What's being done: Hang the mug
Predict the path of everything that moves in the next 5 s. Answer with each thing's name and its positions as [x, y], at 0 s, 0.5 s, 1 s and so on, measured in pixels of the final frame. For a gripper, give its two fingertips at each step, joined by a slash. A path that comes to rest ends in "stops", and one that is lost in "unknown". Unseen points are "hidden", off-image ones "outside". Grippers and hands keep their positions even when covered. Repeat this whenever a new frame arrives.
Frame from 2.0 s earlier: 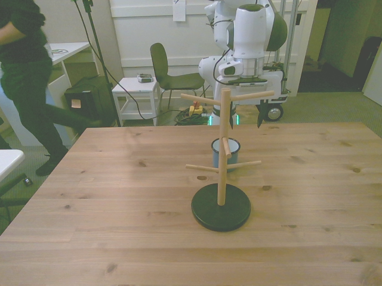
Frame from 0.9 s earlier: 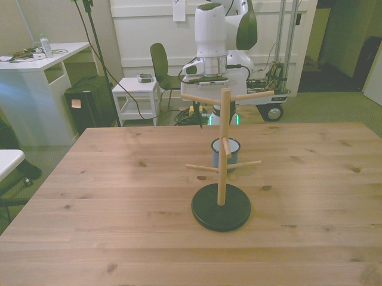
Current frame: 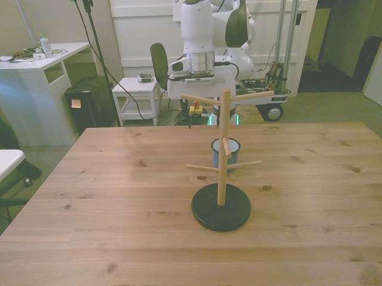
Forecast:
blue enamel mug: [226, 155] [226, 155] [226, 155] [226, 155] [226, 155] [227, 155] [227, 154] [228, 147] [210, 113] [187, 96] [170, 84]
gripper: [195, 125]/[219, 123] [192, 134]/[217, 134] [197, 143]/[222, 142] [203, 149]/[228, 148] [205, 153]/[230, 152] [210, 155]/[226, 154] [216, 156]/[220, 156] [219, 150]/[219, 150] [201, 116]/[201, 116] [176, 97]/[176, 97] [159, 87]/[159, 87]

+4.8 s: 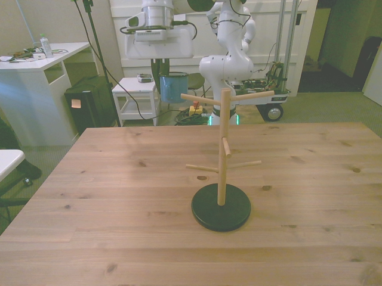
blue enamel mug: [174, 88] [164, 79] [157, 73] [153, 70] [157, 70] [161, 75] [169, 78] [180, 83] [195, 89] [214, 95] [217, 97]
gripper: [165, 91]/[165, 91] [152, 84]/[152, 84] [144, 76]/[144, 76] [143, 71]/[143, 71] [146, 72]/[146, 72] [150, 79]/[150, 79] [161, 82]/[161, 82] [169, 86]/[169, 86] [184, 90]/[184, 90] [204, 97]/[204, 97] [204, 99]/[204, 99]

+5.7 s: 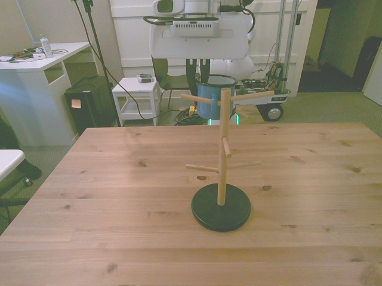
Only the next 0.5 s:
blue enamel mug: [216, 98] [201, 129]
gripper: [203, 99]/[203, 99] [194, 96]/[204, 97]

